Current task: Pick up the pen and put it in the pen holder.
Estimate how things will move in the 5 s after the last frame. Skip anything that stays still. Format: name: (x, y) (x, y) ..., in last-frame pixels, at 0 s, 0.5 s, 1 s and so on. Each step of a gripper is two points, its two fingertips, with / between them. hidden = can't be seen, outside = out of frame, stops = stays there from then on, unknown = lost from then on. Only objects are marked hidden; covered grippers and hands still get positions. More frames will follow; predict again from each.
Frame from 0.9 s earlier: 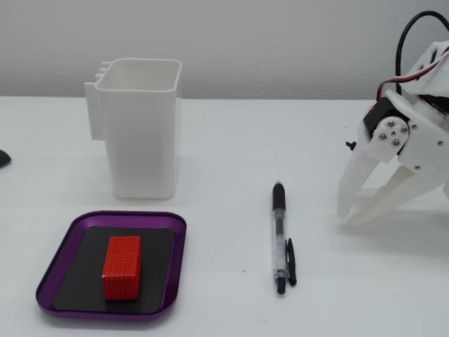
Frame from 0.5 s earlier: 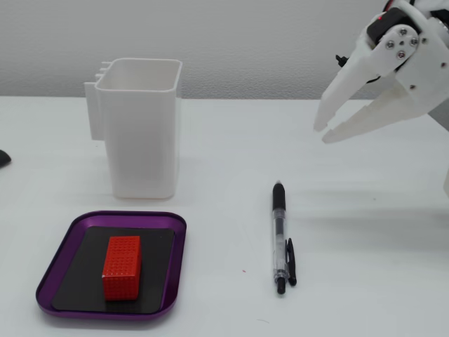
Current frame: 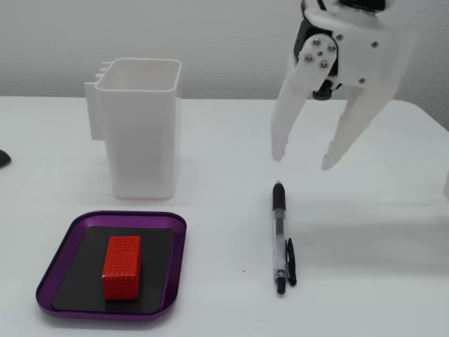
black and clear pen: (281, 237) (281, 237) (282, 180) (283, 123) (283, 66) (211, 47) (138, 29) (95, 17) (96, 27) (96, 28) (131, 110)
white robot gripper: (277, 159)/(326, 168) (262, 243)/(312, 243) (266, 179)/(303, 183) (269, 115)/(293, 122) (272, 51)/(283, 62) (204, 37)/(212, 48) (136, 22)/(140, 34) (96, 13)/(97, 24) (100, 23)/(104, 37) (100, 24)/(105, 39) (95, 20)/(106, 39)

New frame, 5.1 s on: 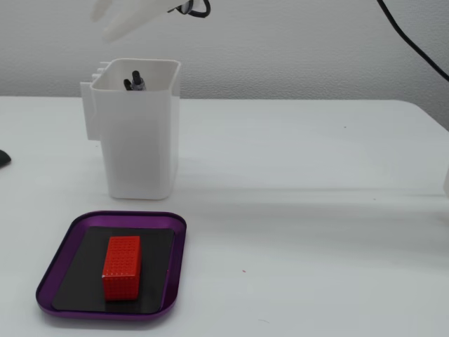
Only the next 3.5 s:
white robot gripper: (94, 19)/(106, 39) outside outside outside (338, 211)/(347, 220) stops

